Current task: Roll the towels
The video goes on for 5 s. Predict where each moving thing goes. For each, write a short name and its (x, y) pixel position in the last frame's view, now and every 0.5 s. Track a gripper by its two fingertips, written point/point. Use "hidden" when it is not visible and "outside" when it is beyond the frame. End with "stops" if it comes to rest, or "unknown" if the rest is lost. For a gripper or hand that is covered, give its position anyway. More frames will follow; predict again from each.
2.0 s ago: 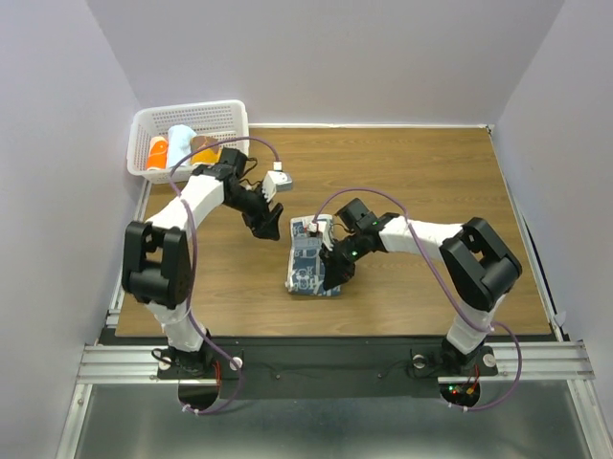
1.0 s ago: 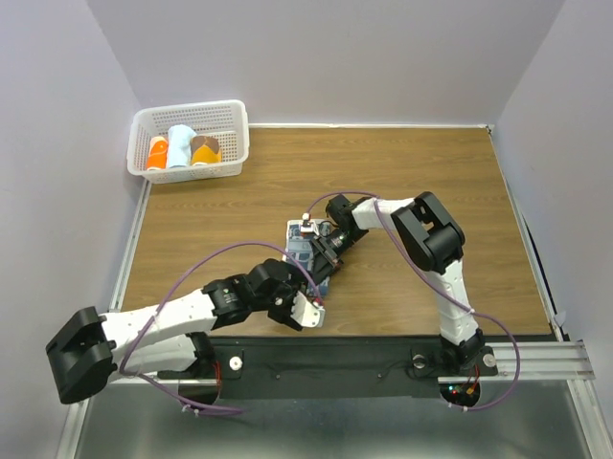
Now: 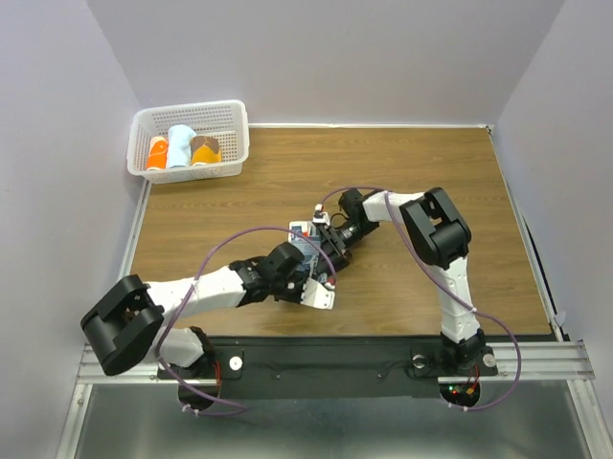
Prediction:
blue and white patterned towel: (308, 258) (307, 255) (310, 258) (308, 260) (305, 262) (308, 271) (311, 278) (311, 279) (311, 278) (312, 278) (309, 271)
robot's left gripper: (301, 283)/(300, 291) (307, 279)/(306, 286) (313, 280)/(313, 284) (308, 283)/(308, 284) (305, 283)/(306, 284) (288, 254)/(289, 268) (260, 217)/(268, 239) (266, 263)/(267, 296) (307, 285)/(301, 310) (309, 284)/(306, 294) (307, 280)/(305, 290)
robot's right gripper: (318, 274)/(324, 277) (348, 234)/(357, 235) (349, 260)/(360, 244) (317, 289)/(320, 264) (311, 288)/(311, 280) (318, 296)/(318, 288) (322, 305)/(322, 300) (316, 298)/(318, 298) (315, 293)/(317, 295) (316, 292)/(318, 294) (335, 244)/(341, 251)

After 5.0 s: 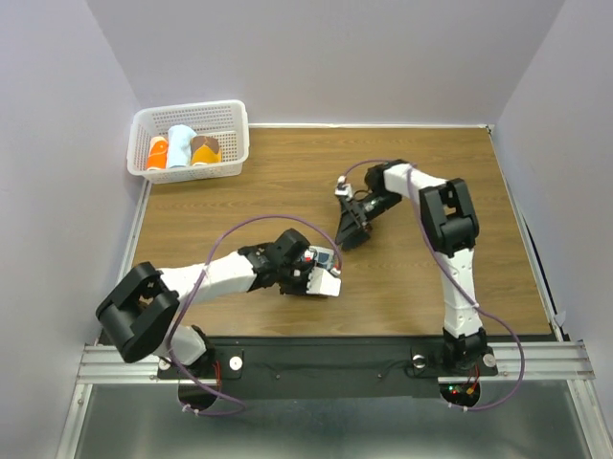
robot's left gripper: (307, 280)/(305, 290) (310, 273)/(309, 279) (309, 270)/(309, 273) (309, 271)/(309, 273) (308, 271)/(308, 273) (306, 269)/(305, 273) (289, 241)/(289, 252) (256, 189)/(264, 209) (266, 223)/(273, 252) (302, 266)/(297, 296) (310, 268)/(303, 294)
robot's right gripper: (335, 244)/(342, 251) (364, 227)/(372, 224) (329, 262)/(338, 239) (313, 287)/(314, 257) (310, 283)/(310, 260) (310, 276)/(310, 272) (313, 289)/(313, 284) (313, 289)/(313, 285) (315, 284)/(315, 283) (314, 280)/(315, 280) (315, 278)/(315, 280)

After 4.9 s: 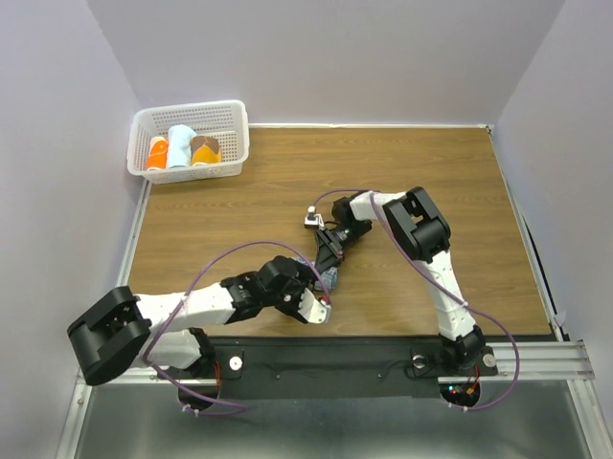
blue and white patterned towel: (312, 275) (315, 274) (318, 281) (305, 253) (262, 163) (230, 126) (224, 139) (221, 144) (225, 144) stops
robot's left gripper: (309, 268)/(302, 295) (314, 268)/(310, 283) (316, 276)/(312, 287) (309, 261)/(310, 271) (264, 149)/(271, 153) (223, 126)/(230, 125) (218, 144)/(224, 140) (212, 152)/(219, 148) (220, 152)/(228, 148) (215, 154)/(234, 148) (203, 119)/(231, 116)
robot's right gripper: (315, 279)/(315, 280) (315, 279)/(315, 279) (321, 272)/(325, 276) (346, 223)/(358, 222) (359, 232)/(372, 234) stops

